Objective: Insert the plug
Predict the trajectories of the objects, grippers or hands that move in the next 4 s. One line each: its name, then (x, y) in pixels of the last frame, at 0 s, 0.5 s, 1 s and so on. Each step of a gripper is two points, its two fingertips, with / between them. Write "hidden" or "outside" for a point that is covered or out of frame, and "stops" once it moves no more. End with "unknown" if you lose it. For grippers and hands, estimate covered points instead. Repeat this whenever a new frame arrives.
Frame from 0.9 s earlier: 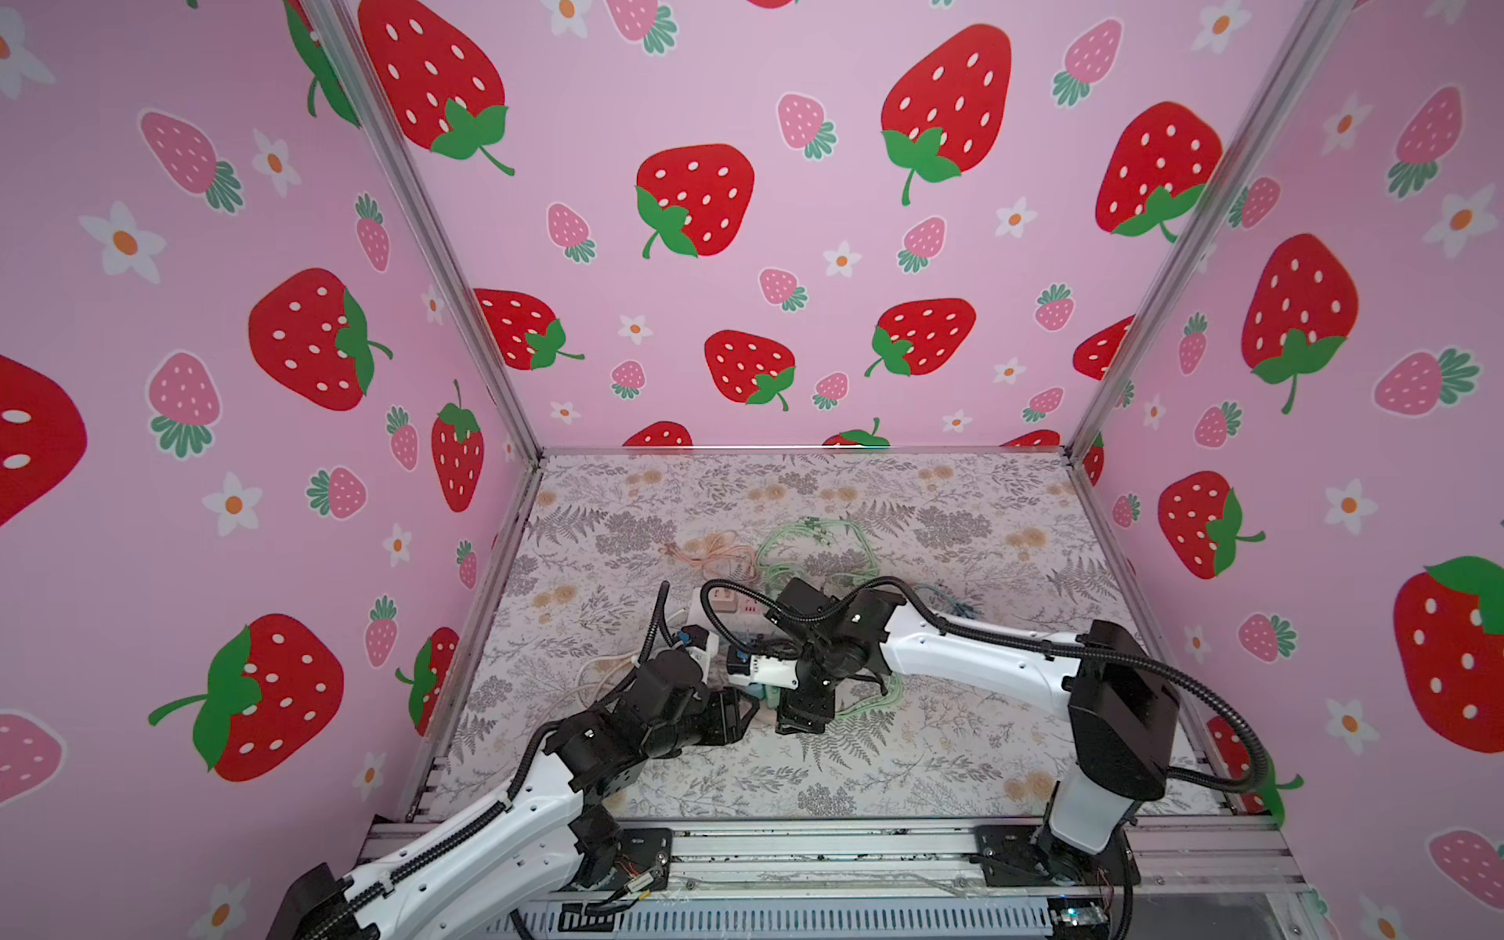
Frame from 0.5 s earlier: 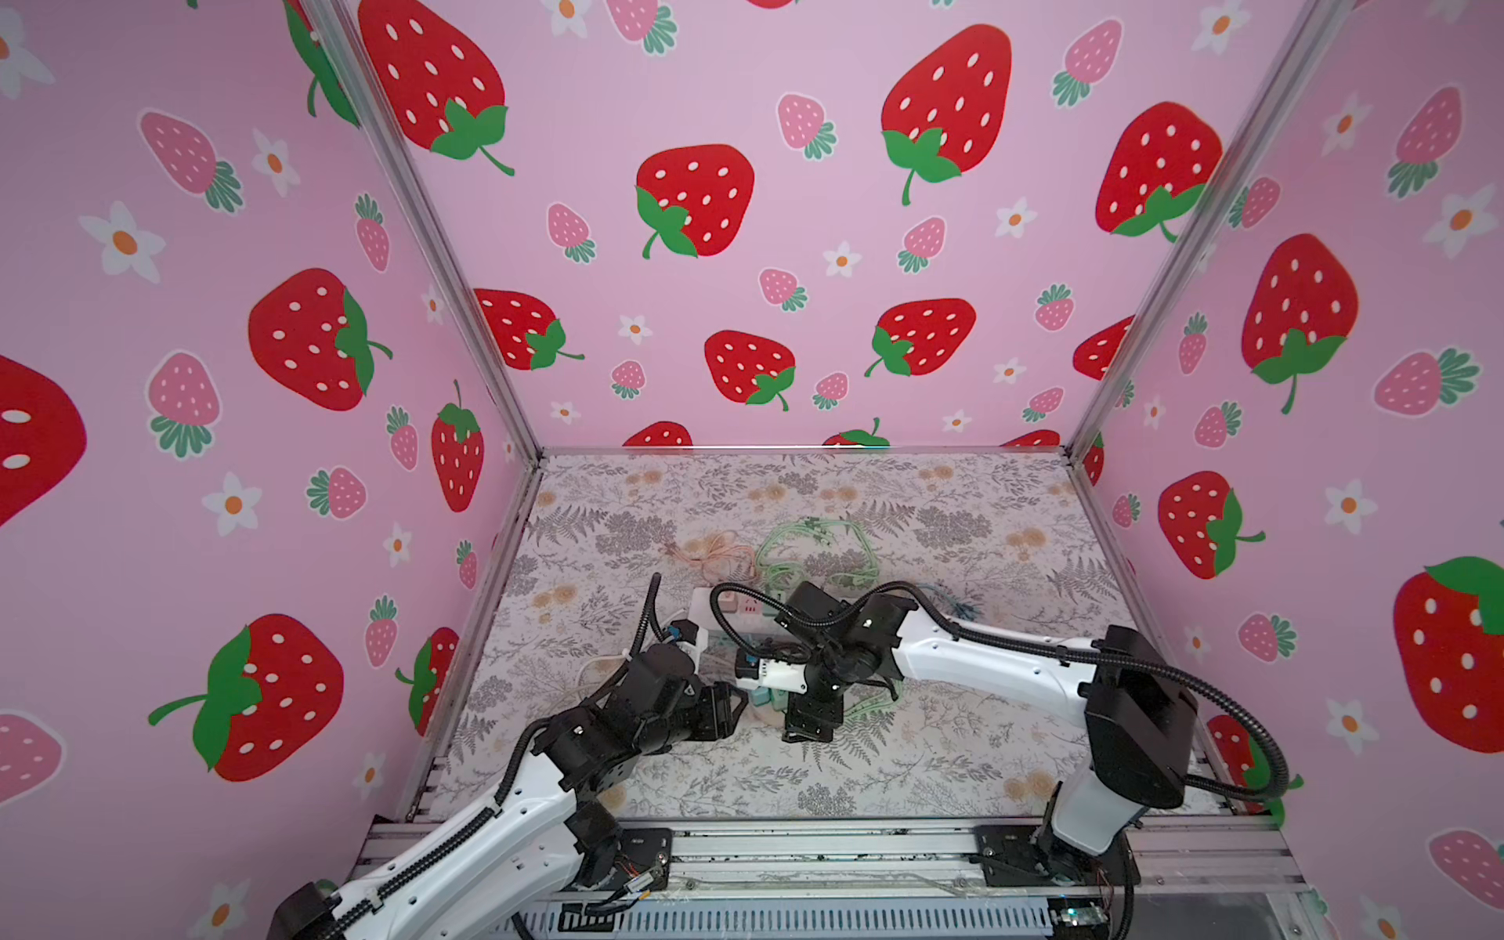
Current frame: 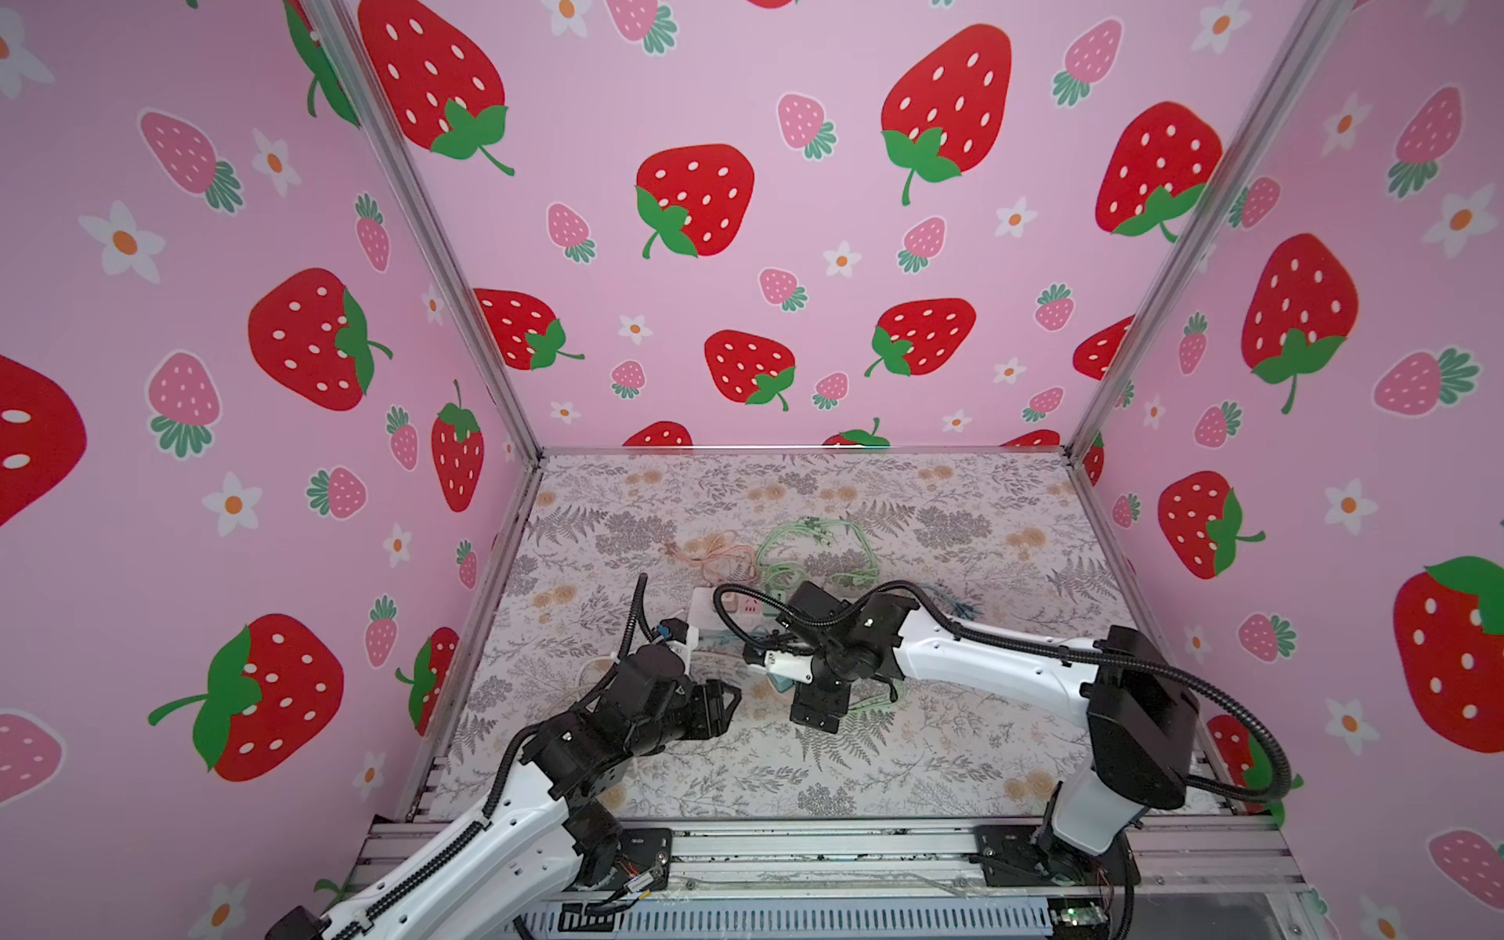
robot's left gripper: (709, 695)/(739, 694) (721, 697)/(749, 696) (728, 692)/(755, 695) (707, 684)/(740, 684) (628, 617)/(680, 610) (575, 604)/(629, 591) (581, 587)/(634, 579) (591, 588)/(643, 581) (595, 582)/(648, 576)
robot's right gripper: (799, 718)/(813, 663) (806, 715)/(824, 659) (820, 746)/(836, 693) (809, 758)/(816, 706) (846, 580)/(886, 541) (959, 551)/(1020, 543) (993, 567)/(1054, 571) stops

